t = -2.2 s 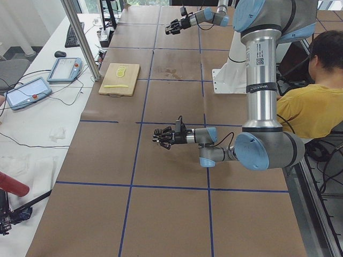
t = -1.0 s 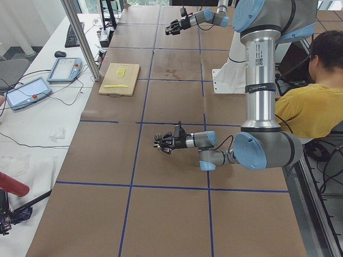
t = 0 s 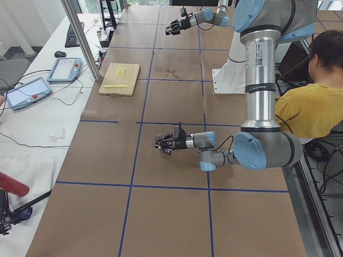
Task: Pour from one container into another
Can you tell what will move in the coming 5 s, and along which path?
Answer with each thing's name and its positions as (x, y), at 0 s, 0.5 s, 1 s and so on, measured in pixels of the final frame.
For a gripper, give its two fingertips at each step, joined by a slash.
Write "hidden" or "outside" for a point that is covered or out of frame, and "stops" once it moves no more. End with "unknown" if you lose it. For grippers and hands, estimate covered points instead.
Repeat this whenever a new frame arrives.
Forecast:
small clear glass cup: (168, 31) (168, 31) (168, 31) (168, 31) (168, 31) (168, 31) (166, 31) (164, 32) (161, 32) (163, 35) (167, 40)
robot's left gripper: (155, 147)/(156, 144) (155, 148)/(156, 143) (157, 153)/(159, 140) (161, 157)/(164, 144) (168, 158)/(171, 143) (175, 166)/(179, 150) (177, 176)/(181, 159) (165, 177)/(169, 161) (141, 175)/(147, 160) (127, 171)/(135, 156) (126, 168)/(134, 154)
robot's right gripper: (165, 34)/(165, 30) (165, 34)/(165, 30) (165, 34)/(165, 30) (165, 34)/(165, 30) (165, 34)/(165, 30) (165, 34)/(165, 30) (164, 34)/(164, 31) (161, 35)/(161, 31) (158, 35)/(158, 31) (156, 39)/(156, 36) (160, 43)/(160, 39)

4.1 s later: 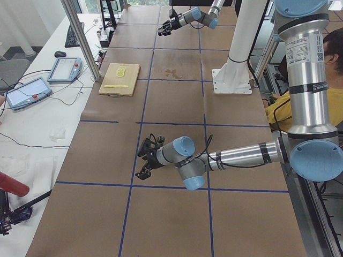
small clear glass cup: (160, 32) (164, 36) (167, 40) (170, 44) (172, 45) (174, 47) stops
robot's left gripper: (138, 175)/(144, 160) (127, 170)/(135, 156) (126, 168)/(134, 154) (125, 167)/(133, 153) (126, 166)/(134, 152) stops
robot's right gripper: (158, 35)/(158, 31) (156, 40)/(156, 36) (161, 43)/(161, 40) (168, 47)/(168, 44) (170, 50)/(170, 46) (172, 51)/(171, 47) (172, 51)/(172, 48) (173, 52)/(173, 47) (176, 52)/(175, 46) (180, 50)/(178, 44) (181, 39)/(180, 34)

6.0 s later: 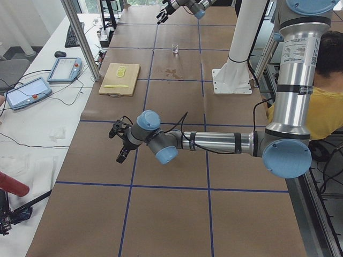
robot's left gripper: (119, 160)/(127, 146) (111, 164)/(119, 148) (118, 174)/(125, 156) (133, 177)/(139, 159) (138, 176)/(145, 158) (142, 184)/(148, 166) (145, 184)/(149, 166) (145, 180)/(149, 162) (145, 179)/(148, 161) stops
robot's right gripper: (158, 25)/(157, 19) (153, 13)/(153, 8) (162, 7)/(161, 2) (167, 0)/outside (172, 3)/outside (171, 4)/outside (168, 4)/(166, 1) (168, 5)/(166, 2) (170, 8)/(169, 4) stops

